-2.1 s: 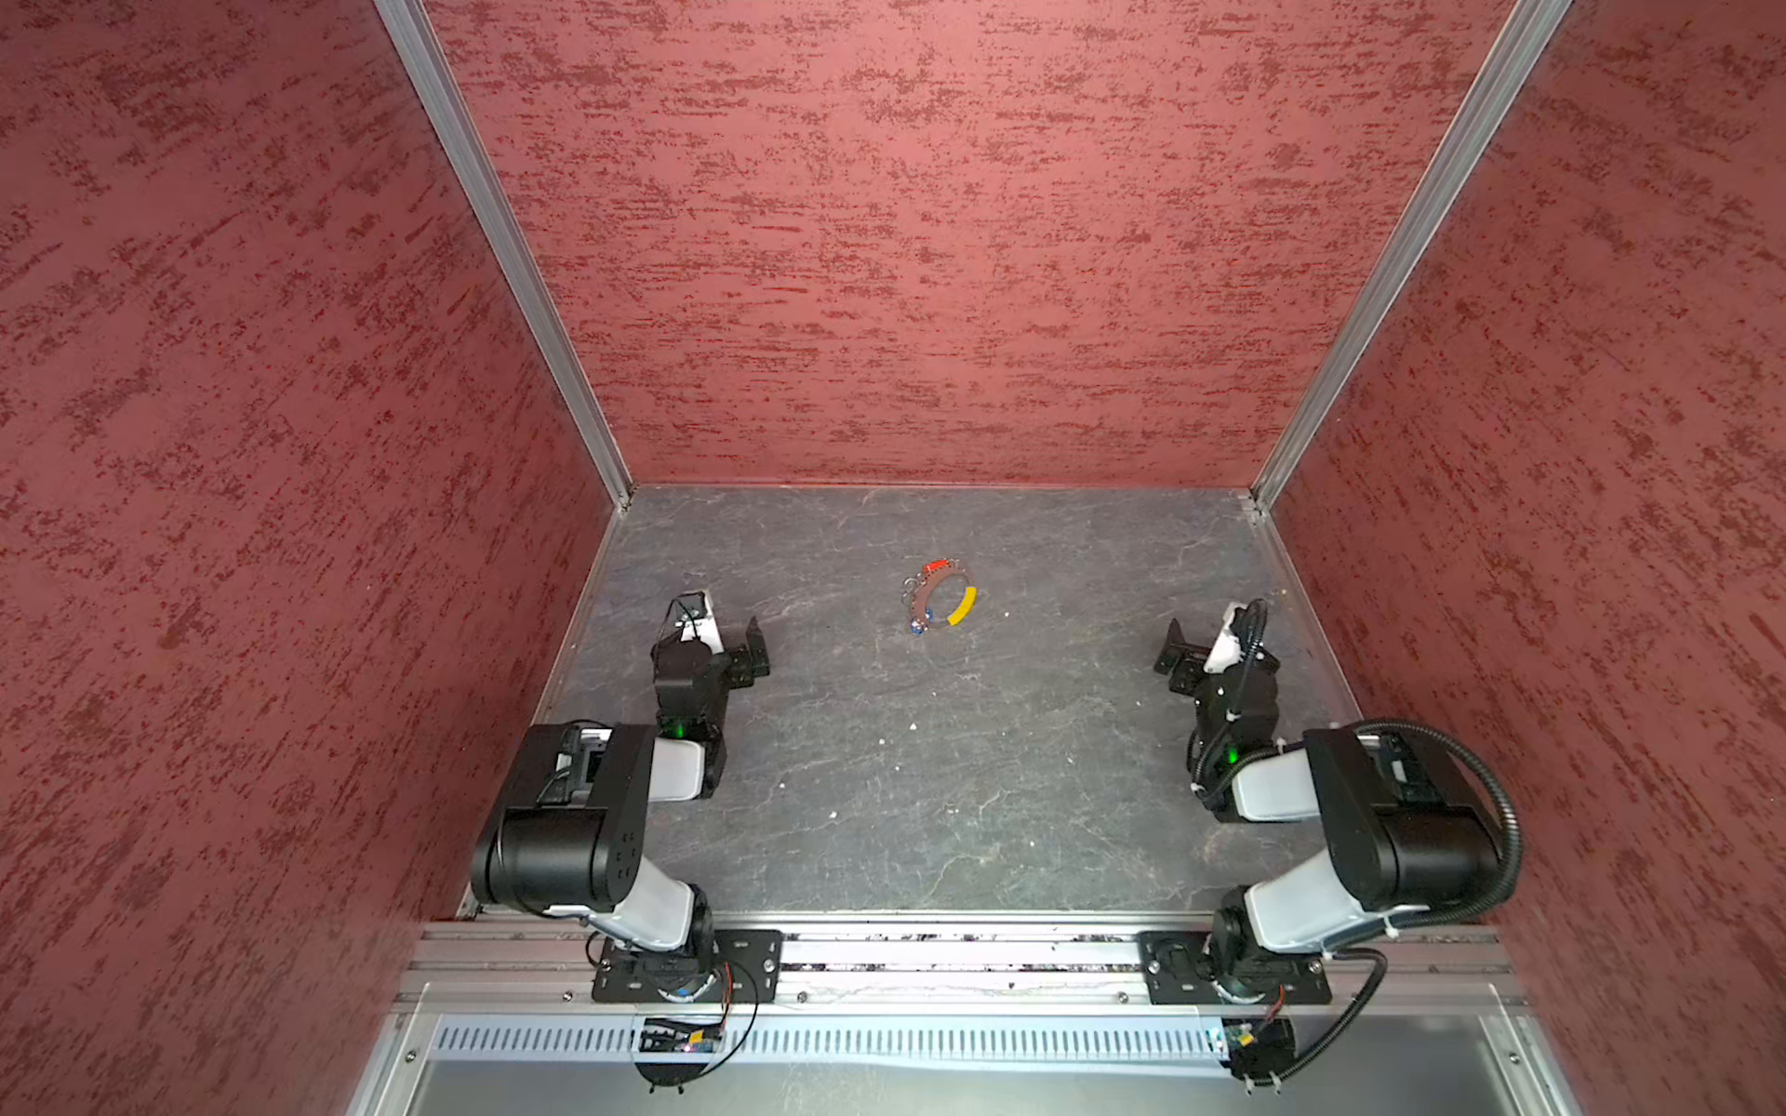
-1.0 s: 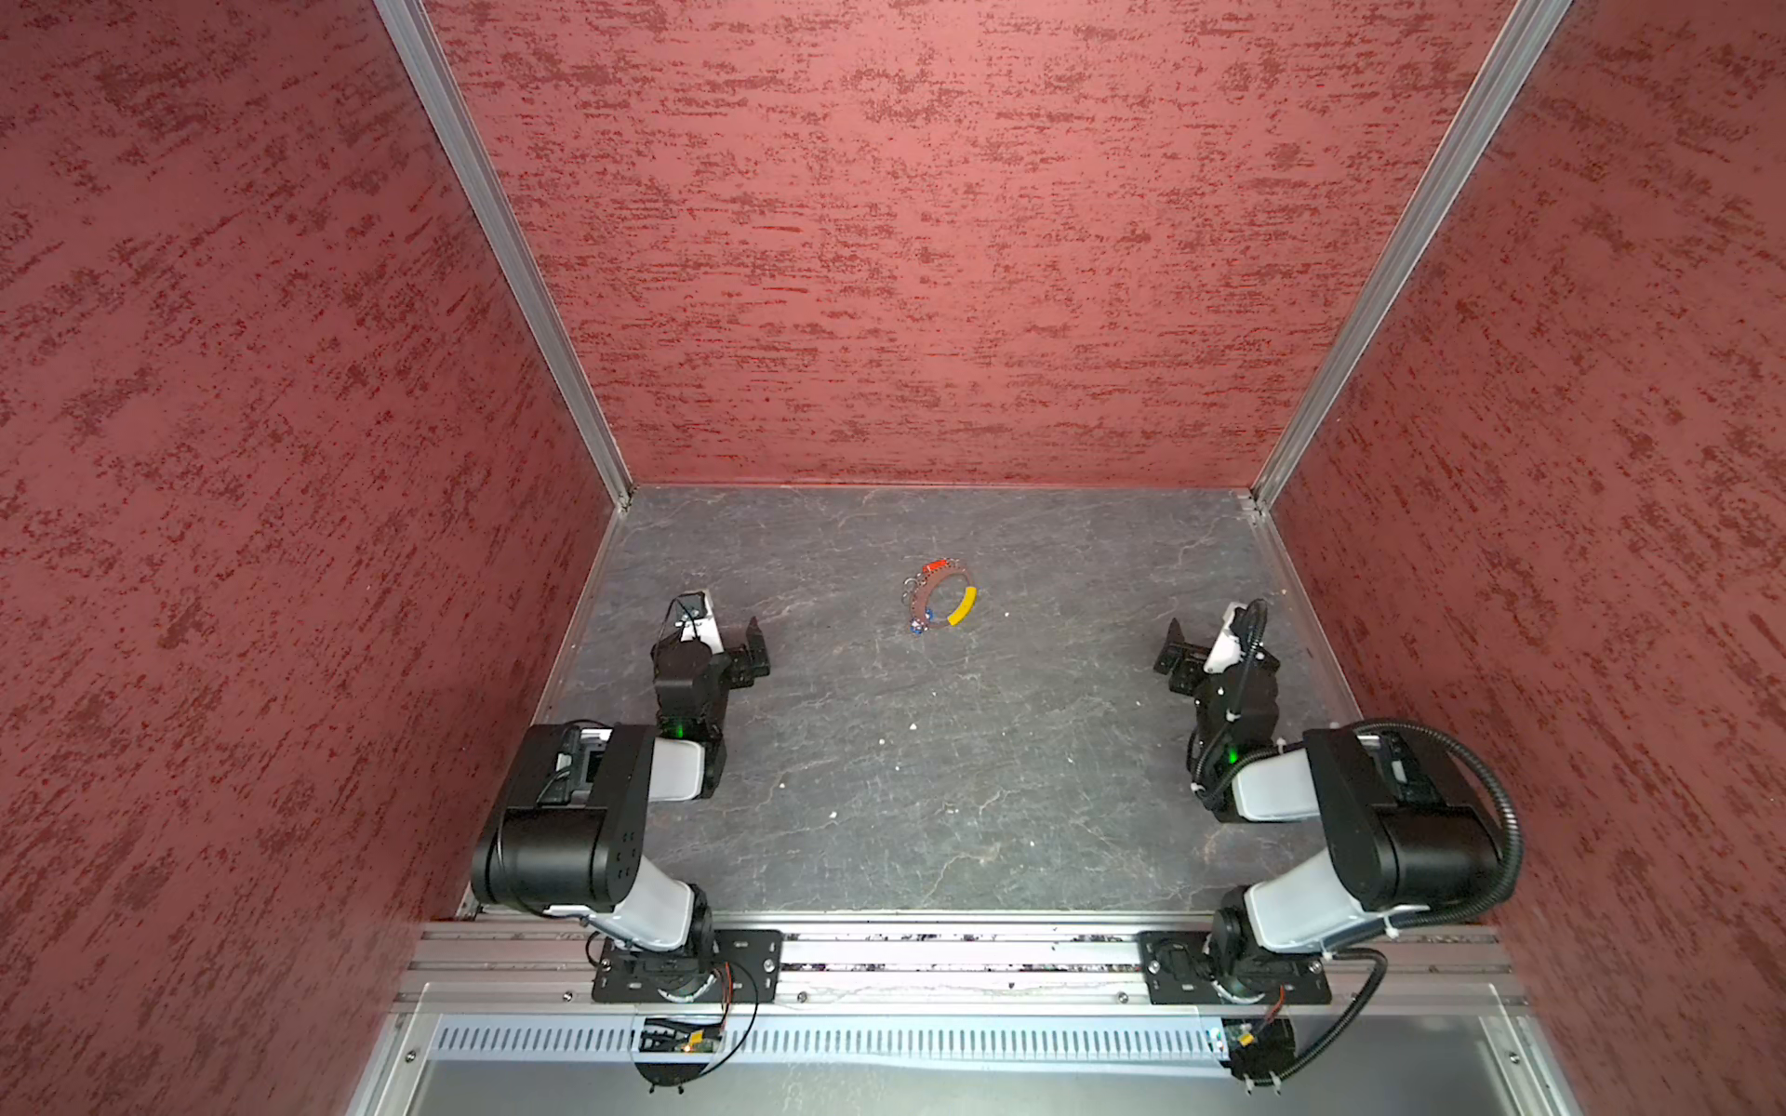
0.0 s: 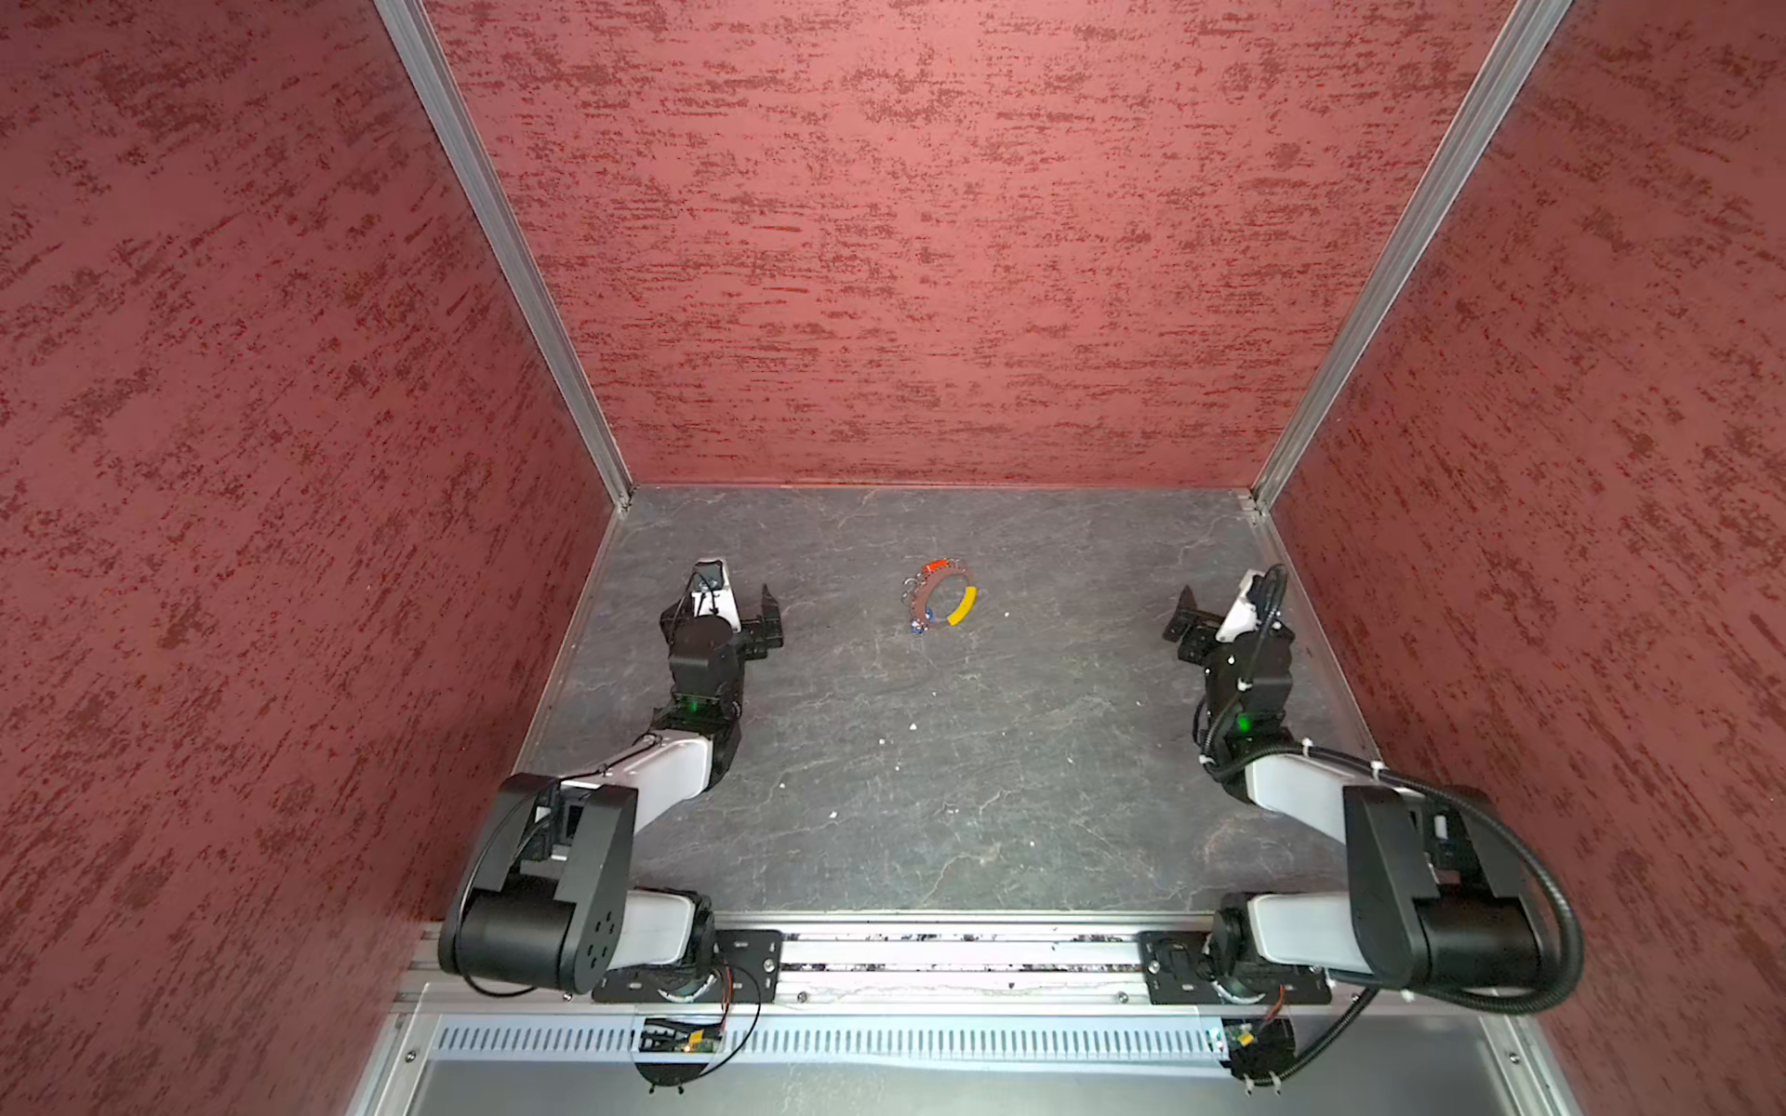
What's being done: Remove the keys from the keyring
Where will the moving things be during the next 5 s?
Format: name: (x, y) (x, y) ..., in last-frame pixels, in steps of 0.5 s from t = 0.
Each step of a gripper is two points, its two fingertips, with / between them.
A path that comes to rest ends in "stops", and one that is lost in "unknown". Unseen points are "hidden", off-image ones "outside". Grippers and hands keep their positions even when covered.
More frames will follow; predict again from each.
red key: (935, 566) (935, 566) (935, 566) (935, 566) hidden hidden hidden hidden hidden hidden (919, 608)
robot's left gripper: (693, 595)/(763, 589) (652, 577)/(698, 536) (691, 574)/(722, 532) (616, 583)/(640, 533) (625, 546)/(684, 511) (590, 574)/(644, 528) (628, 551)/(686, 513) (689, 565)/(731, 536) (715, 573)/(757, 546) (741, 574)/(782, 549) (818, 612)/(847, 594)
robot's right gripper: (1188, 591)/(1256, 610) (1213, 562)/(1267, 607) (1115, 566)/(1163, 594) (953, 583)/(988, 590) (910, 572)/(940, 580) (905, 586)/(945, 593) (905, 597)/(934, 594) (911, 605)/(935, 599) (910, 609)/(923, 605) (918, 631)/(929, 628) (919, 639)/(930, 636)

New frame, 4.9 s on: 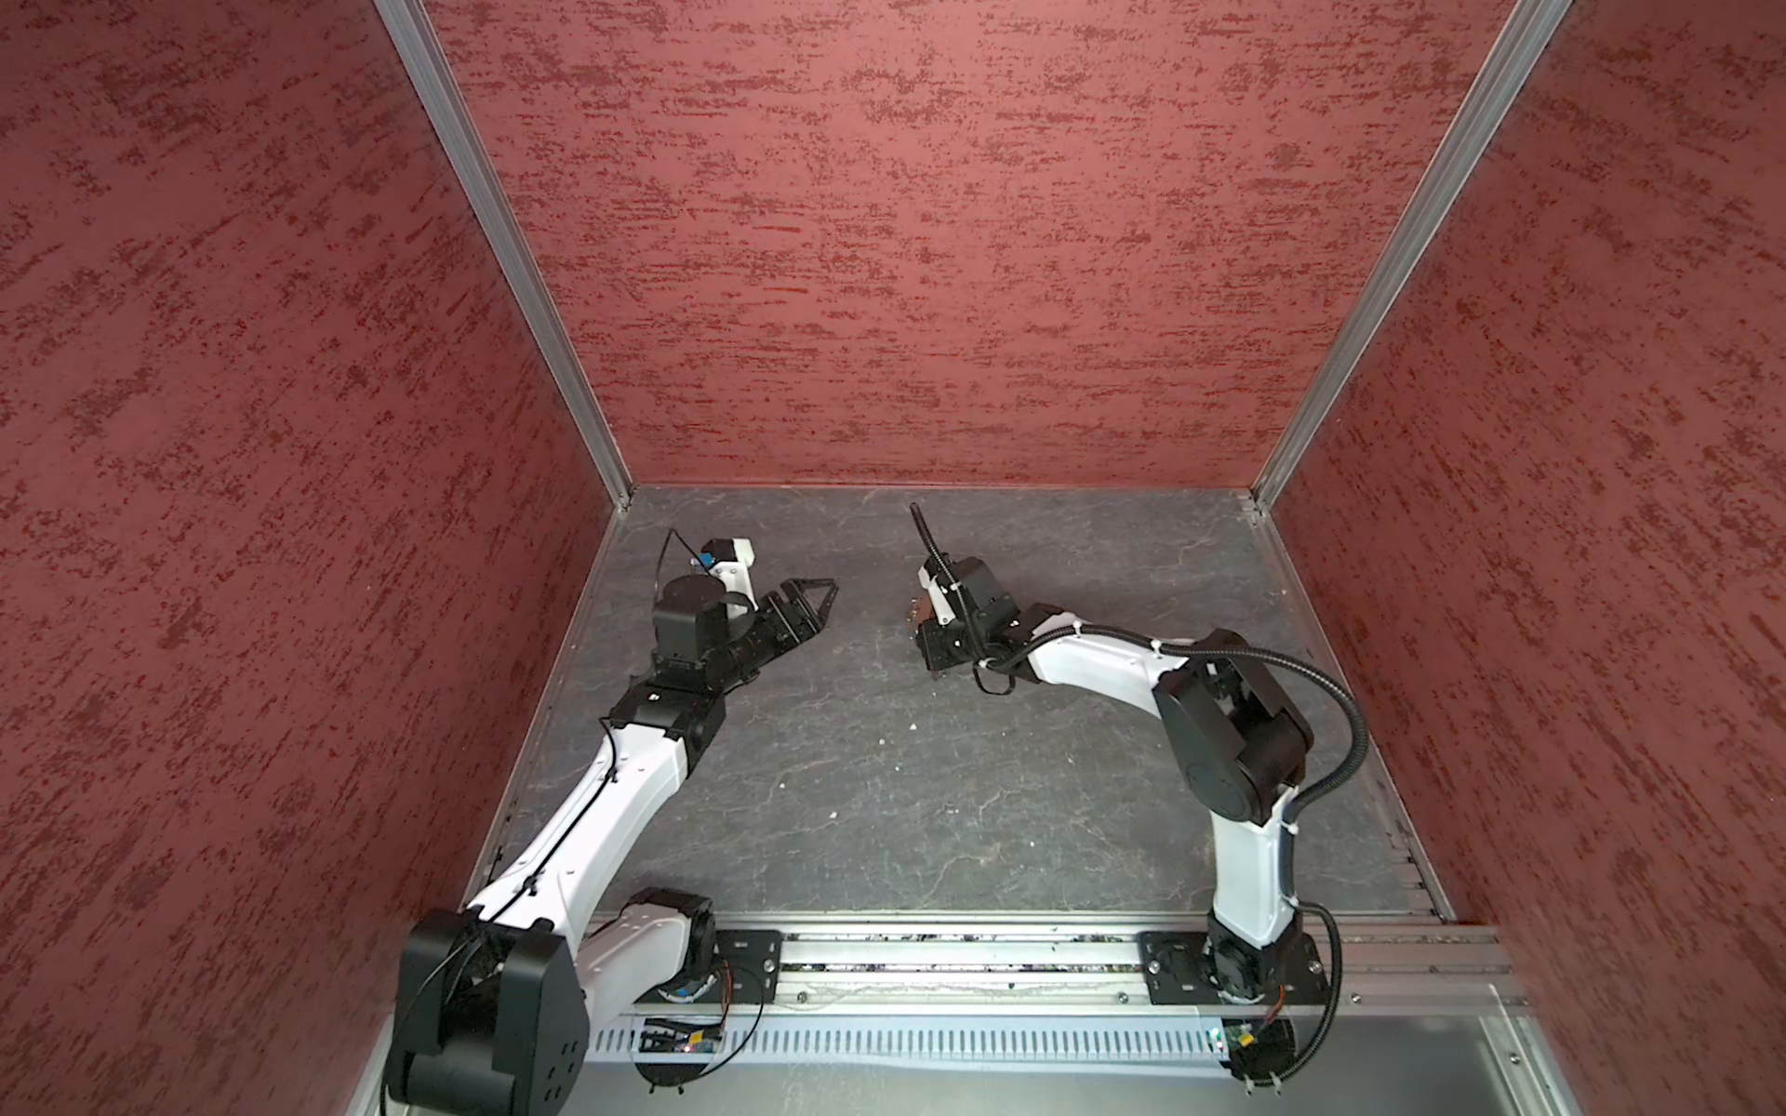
large metal keyring with yellow sleeve: (938, 619) (927, 626) (919, 632) (925, 641) (930, 649) (935, 656) (935, 656) (933, 652) (926, 645) (912, 633) (912, 621)
blue key: hidden hidden hidden hidden hidden (904, 717) (904, 717) (908, 719) (910, 714) (910, 703) (923, 686)
red key: (921, 608) (912, 608) (904, 608) (905, 608) (906, 608) (907, 608) (907, 608) (924, 612) (935, 624) (935, 646) (937, 658)
robot's left gripper: (801, 605)/(834, 585) (855, 617)/(874, 604) (884, 632)/(900, 621) (855, 615)/(885, 599) (825, 601)/(869, 586) (821, 606)/(866, 591) (813, 605)/(856, 588) (820, 606)/(861, 588) (857, 623)/(889, 609) (887, 630)/(905, 622) (902, 615)/(903, 615)
robot's right gripper: (920, 639)/(931, 636) (910, 645)/(920, 640) (895, 635)/(902, 631) (894, 628)/(920, 619) (934, 637)/(970, 632) (942, 631)/(975, 623) (942, 632)/(967, 624) (953, 644)/(964, 640) (947, 601)/(959, 598) (931, 600)/(943, 596) (926, 594)/(942, 589)

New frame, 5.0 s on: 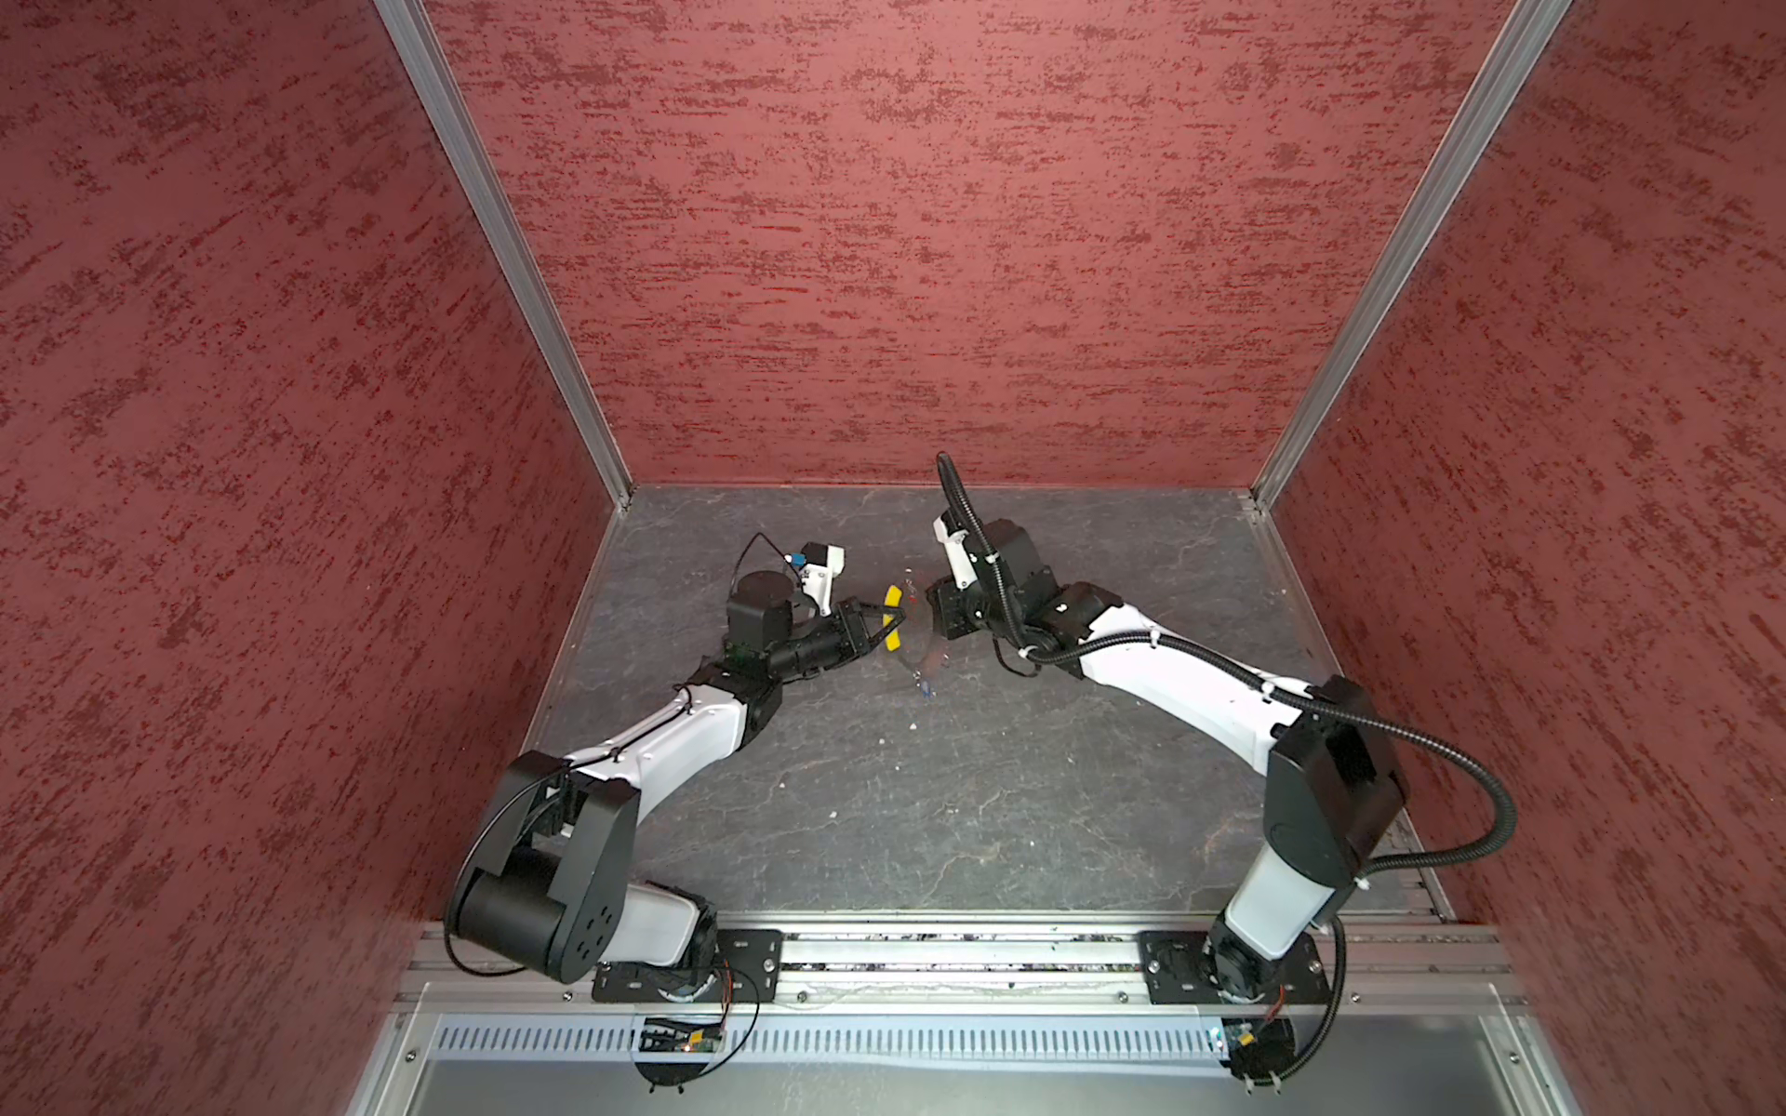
large metal keyring with yellow sleeve: (912, 622) (907, 611) (876, 558) (866, 554) stops
blue key: (924, 686) (912, 678) (893, 625) stops
red key: (938, 658) (932, 644) (896, 600) (888, 596) (886, 596) (889, 596) (891, 595) (892, 594) (888, 594) (890, 588) (893, 580)
robot's left gripper: (901, 616)/(902, 615) (892, 604)/(894, 603) (857, 550)/(859, 548) (848, 544)/(849, 543) (843, 545)/(845, 543) stops
robot's right gripper: (927, 595)/(941, 590) (926, 566)/(964, 554) (935, 601)/(959, 587) (885, 634)/(896, 621) (884, 633)/(901, 617) (881, 619)/(896, 604) (882, 614)/(893, 603) stops

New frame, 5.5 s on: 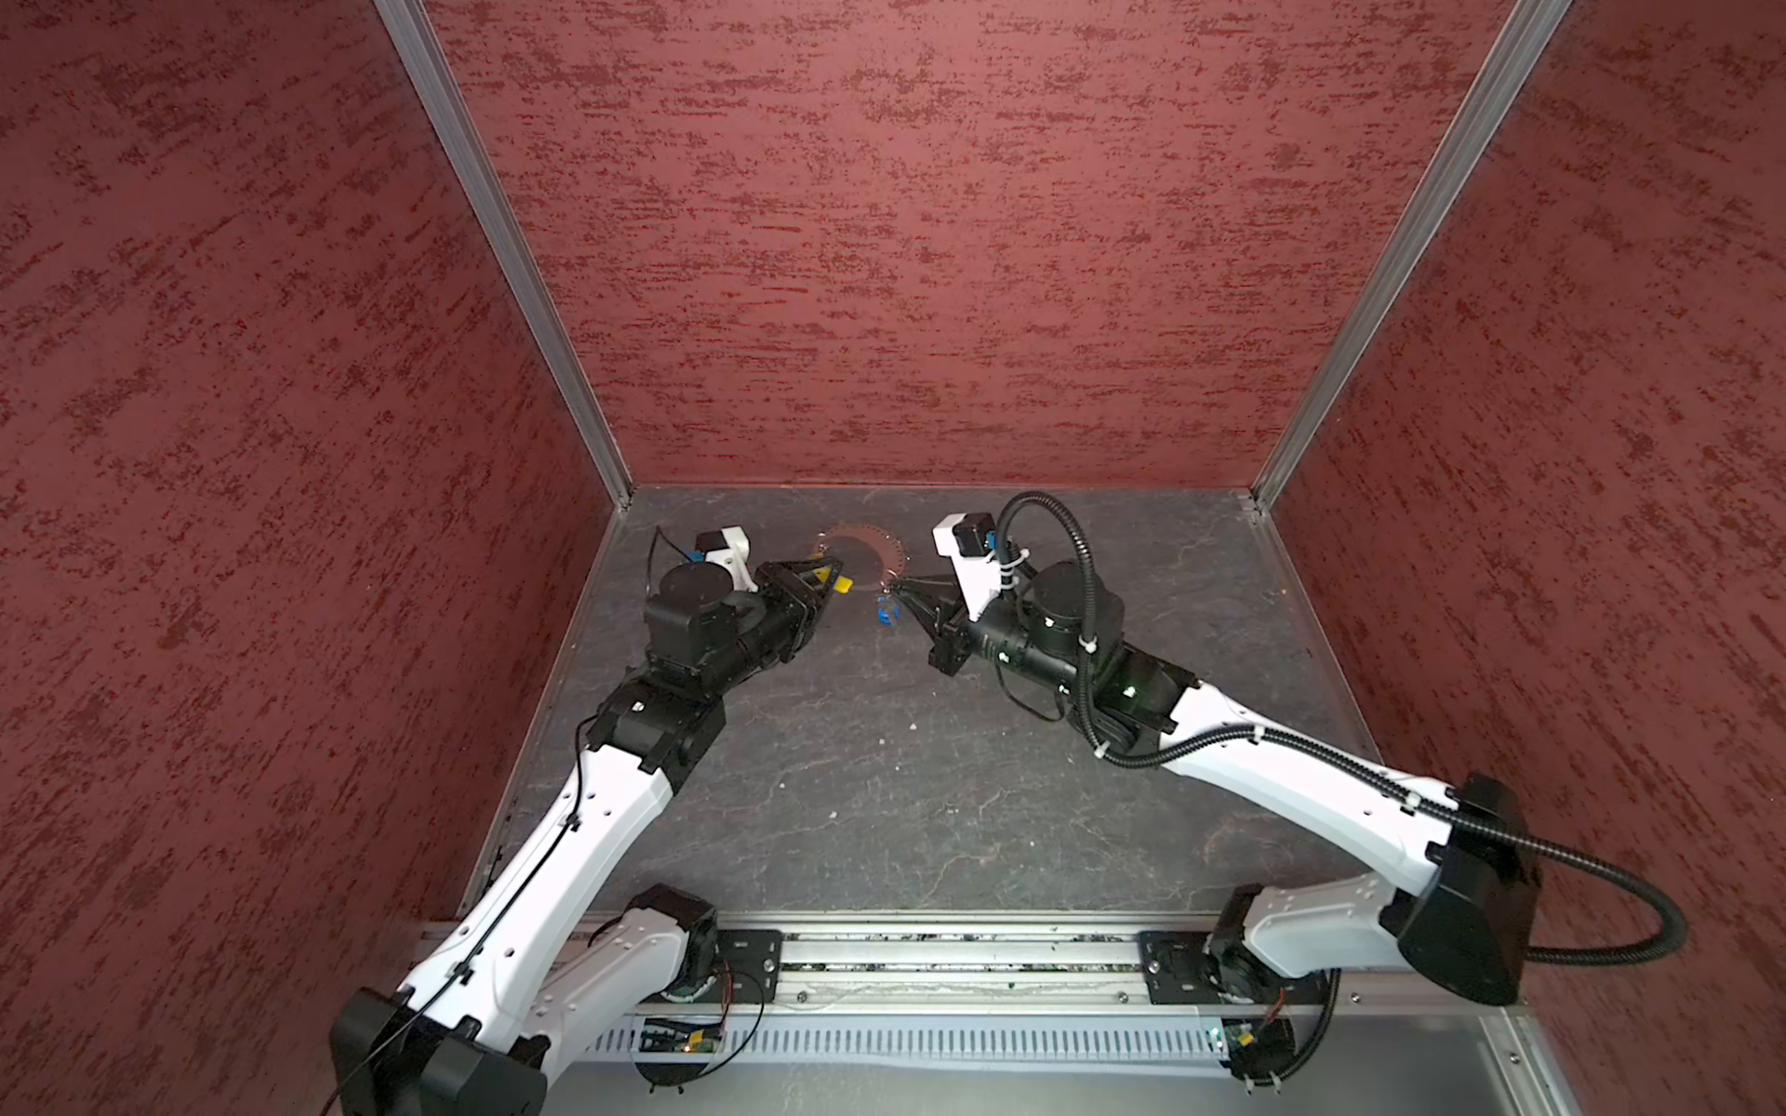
large metal keyring with yellow sleeve: (862, 561) (907, 605) (941, 594) (939, 617) (941, 635) (951, 643) (946, 649) (941, 656) (942, 666) (943, 676) (944, 689)
blue key: (885, 614) (915, 583) (949, 586) (947, 604) (947, 616) (948, 615) (944, 618) (941, 622) (942, 636) (943, 650) (944, 656)
red key: (896, 572) (904, 642) (927, 619) (925, 652) (928, 676) (941, 683) (942, 705) (943, 728) (939, 729) (936, 731) (936, 756)
robot's left gripper: (834, 573)/(838, 562) (841, 592)/(854, 566) (866, 568)/(888, 560) (936, 577)/(940, 588) (937, 582)/(940, 593) (942, 587)/(943, 593) (945, 589)/(945, 589) (942, 588)/(942, 588) (945, 592)/(945, 592) (938, 621)/(938, 621) (943, 630)/(943, 630)
robot's right gripper: (895, 582)/(895, 582) (921, 553)/(921, 553) (957, 561)/(957, 561) (957, 591)/(957, 591) (956, 596)/(956, 596) (956, 591)/(956, 591) (953, 589)/(953, 589) (970, 596)/(974, 575) (980, 579)/(989, 555) (964, 615)/(965, 590) (958, 628)/(957, 613)

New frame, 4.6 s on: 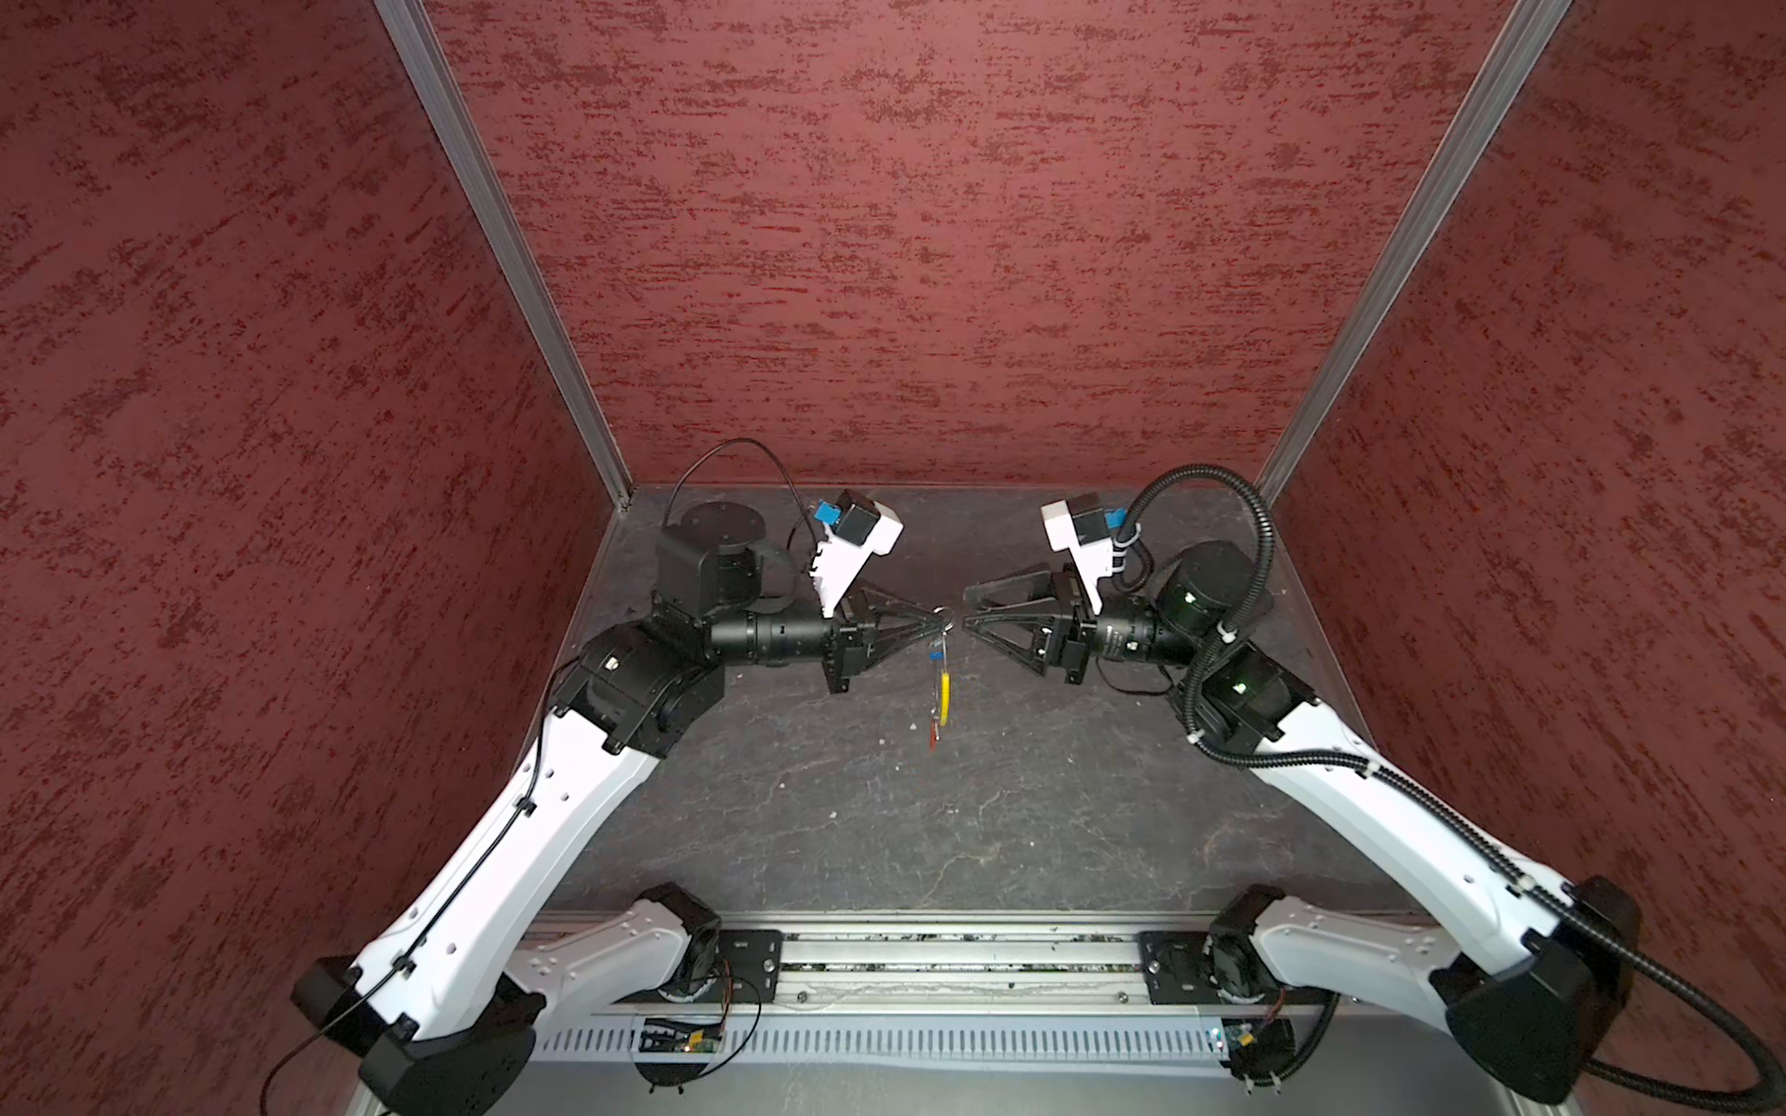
red key: (935, 731) (938, 748) (949, 709) (946, 771) (932, 778) (952, 720) (950, 710) stops
robot's left gripper: (939, 623)/(939, 623) (944, 630)/(944, 630) (947, 631)/(947, 631) (947, 631)/(947, 631) (942, 611)/(952, 634) stops
robot's right gripper: (964, 620)/(965, 596) (958, 629)/(956, 615) (953, 632)/(952, 626) (952, 629)/(952, 629) (955, 614)/(955, 614) (962, 597)/(962, 597) stops

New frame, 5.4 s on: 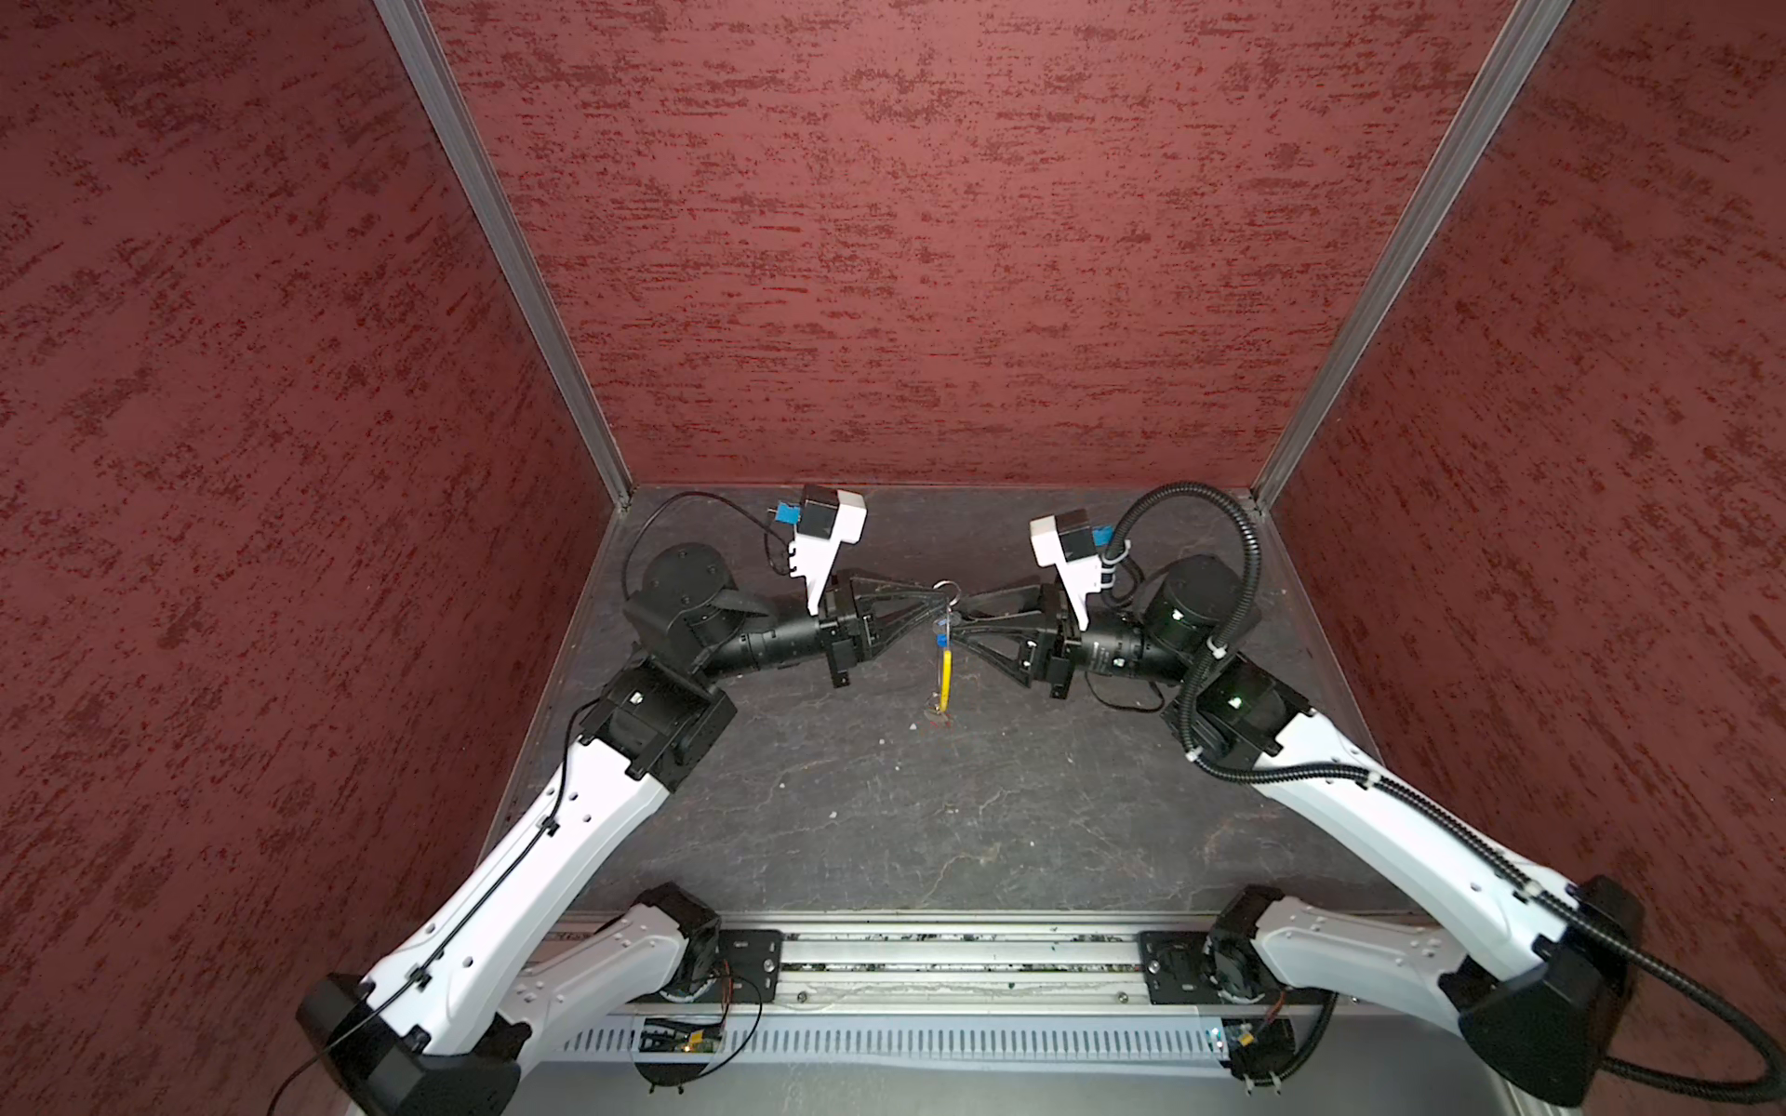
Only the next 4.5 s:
large metal keyring with yellow sleeve: (946, 661) (948, 661) (946, 660) (945, 665) (941, 672) (945, 690) (950, 699) (945, 688) stops
red key: (941, 706) (939, 724) (943, 703) (939, 723) (929, 730) (942, 757) (954, 765) (946, 759) (947, 750) (952, 742)
robot's left gripper: (943, 597)/(943, 597) (943, 595)/(943, 595) (942, 594)/(942, 594) (938, 604)/(938, 604) (935, 620)/(935, 620) (938, 638)/(938, 638) (939, 640)/(939, 640) (938, 628)/(938, 628) stops

